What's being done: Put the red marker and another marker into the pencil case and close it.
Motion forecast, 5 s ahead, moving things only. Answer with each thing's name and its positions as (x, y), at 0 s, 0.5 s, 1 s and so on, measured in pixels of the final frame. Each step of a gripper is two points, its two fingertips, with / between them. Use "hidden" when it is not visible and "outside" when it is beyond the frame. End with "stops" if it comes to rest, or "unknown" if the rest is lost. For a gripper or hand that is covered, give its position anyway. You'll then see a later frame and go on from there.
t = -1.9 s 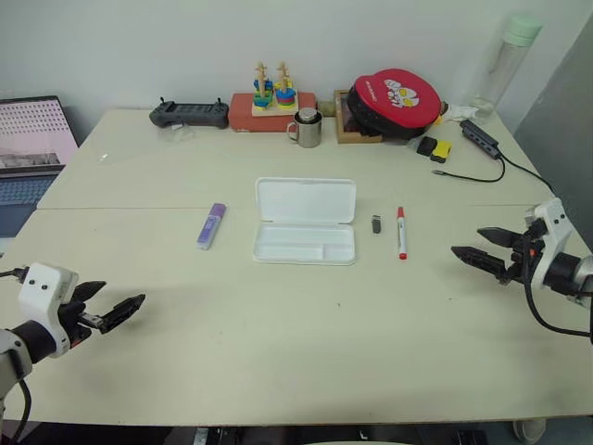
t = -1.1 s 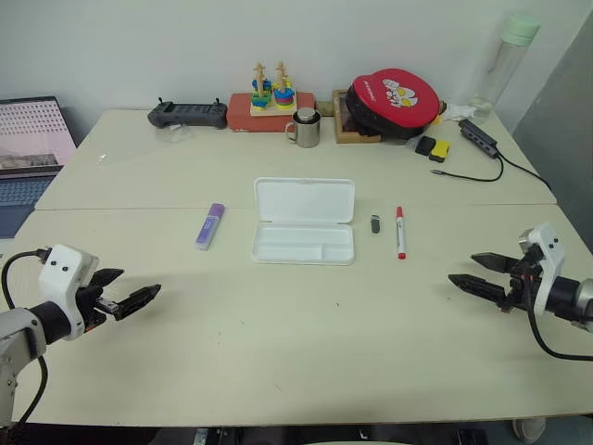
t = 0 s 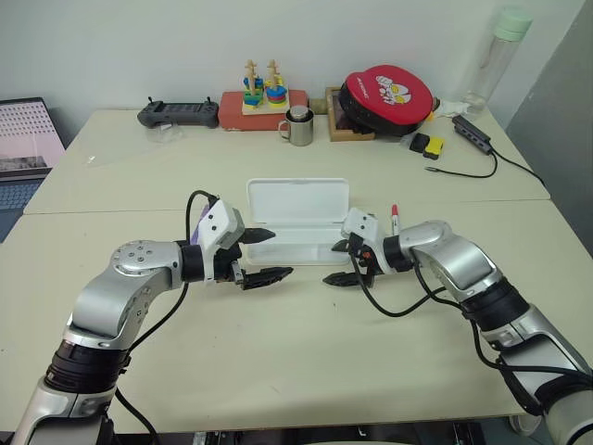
white plastic pencil case: (298, 222) (307, 217) (282, 238) (282, 262) stops
red and white marker: (399, 233) (399, 233) (399, 233) (399, 233) (395, 231) (395, 231) (396, 229) (398, 230) (397, 220) (391, 194) (333, 229)
left gripper: (276, 235)/(294, 269) (276, 235)/(294, 270) (271, 242)/(286, 281) (271, 251)/(284, 294) (320, 215)/(335, 256) (345, 199)/(360, 240) (310, 197)/(329, 236) (300, 202)/(319, 243) (307, 204)/(324, 245) (303, 202)/(321, 242) (255, 228)/(276, 264)
right gripper: (331, 248)/(322, 280) (326, 256)/(323, 265) (317, 278)/(315, 284) (312, 294)/(312, 307) (376, 253)/(353, 263) (399, 238)/(377, 243) (390, 194)/(380, 197) (394, 203)/(387, 207) (403, 216)/(378, 221) (395, 192)/(383, 198) (337, 225)/(334, 234)

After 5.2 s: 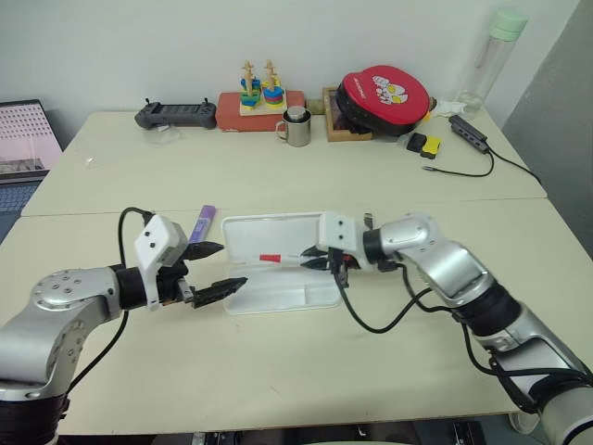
red and white marker: (296, 260) (290, 271) stops
purple highlighter: (201, 228) (201, 228) (200, 229) (198, 229) (203, 217) (224, 178) (244, 232) (263, 286) (267, 297) stops
left gripper: (224, 247)/(247, 279) (199, 222)/(231, 244) (181, 224)/(217, 236) (181, 235)/(214, 241) (195, 222)/(209, 227) (211, 178)/(227, 194) (233, 224)/(243, 248) (256, 270)/(258, 301) (276, 250)/(284, 288) (296, 212)/(315, 248) (307, 194)/(330, 230)
right gripper: (301, 254)/(300, 264) (283, 257)/(283, 277) (275, 204)/(266, 242) (270, 161)/(253, 211) (278, 163)/(262, 213) (305, 178)/(293, 226) (313, 209)/(305, 258) (321, 240)/(318, 289) (336, 238)/(331, 276) (356, 224)/(348, 245) (368, 209)/(360, 219)

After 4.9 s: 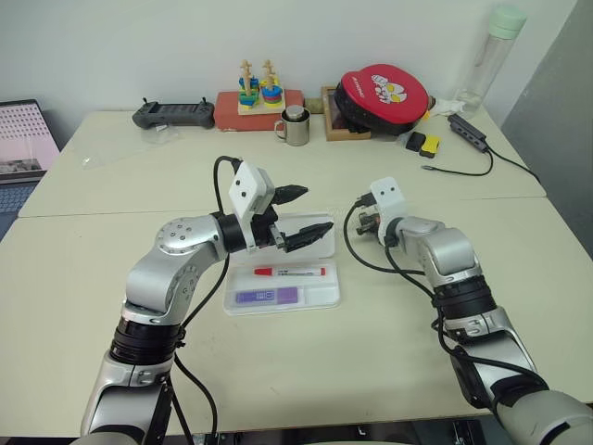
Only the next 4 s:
white plastic pencil case: (282, 262) (282, 262) (282, 262) (282, 262) (280, 263) (277, 267) (276, 274) (277, 289) (279, 288)
small dark USB drive: (365, 222) (363, 209) (317, 291) (319, 294) (317, 294) (316, 295) (316, 295) hidden hidden
left gripper: (309, 189)/(334, 223) (298, 216)/(315, 256) (284, 240)/(293, 283) (285, 239)/(295, 280) (255, 232)/(274, 267) (217, 229)/(244, 257) (213, 235)/(240, 263) (217, 240)/(243, 270) (221, 226)/(249, 249)
right gripper: (366, 217)/(357, 229) (361, 206)/(357, 212) (313, 285)/(309, 294) (319, 275)/(311, 297) (312, 226)/(306, 252) (299, 189)/(296, 192) (289, 225)/(287, 228) (290, 273)/(289, 277) (296, 250)/(294, 259)

